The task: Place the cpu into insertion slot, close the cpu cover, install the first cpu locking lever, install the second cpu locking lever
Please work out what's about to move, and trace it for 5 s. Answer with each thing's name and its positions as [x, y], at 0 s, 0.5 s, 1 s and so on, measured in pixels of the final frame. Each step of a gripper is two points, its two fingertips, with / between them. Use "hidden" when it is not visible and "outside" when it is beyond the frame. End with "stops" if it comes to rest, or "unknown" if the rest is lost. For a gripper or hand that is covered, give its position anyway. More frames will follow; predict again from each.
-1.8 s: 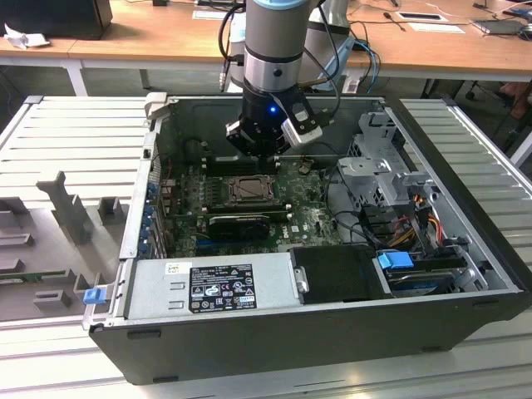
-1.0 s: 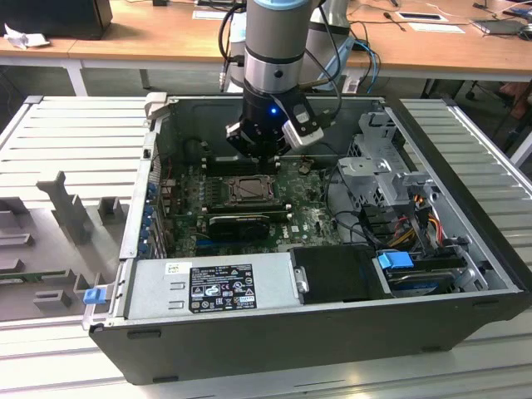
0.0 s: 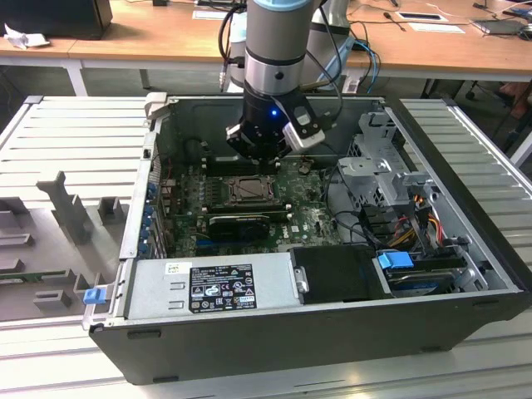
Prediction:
gripper: [262, 174]/[262, 174] [262, 180]/[262, 180] [263, 184]/[262, 184] [263, 185]/[263, 185] [263, 189]/[263, 189] [263, 191]/[263, 191] [263, 193]/[263, 193] [253, 194]/[253, 194] [248, 195]/[248, 195] [247, 195]/[246, 195] [240, 197]/[239, 197]

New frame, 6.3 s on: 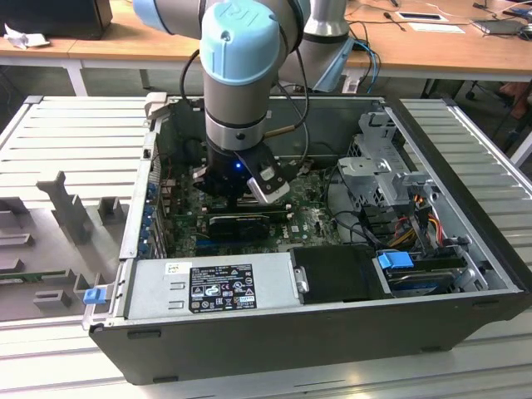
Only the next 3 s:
gripper: [232, 206]/[232, 206] [231, 205]/[230, 205] [230, 204]/[230, 204] [229, 204]/[228, 204] [227, 204]/[227, 204] [227, 200]/[227, 200] [227, 196]/[226, 196]

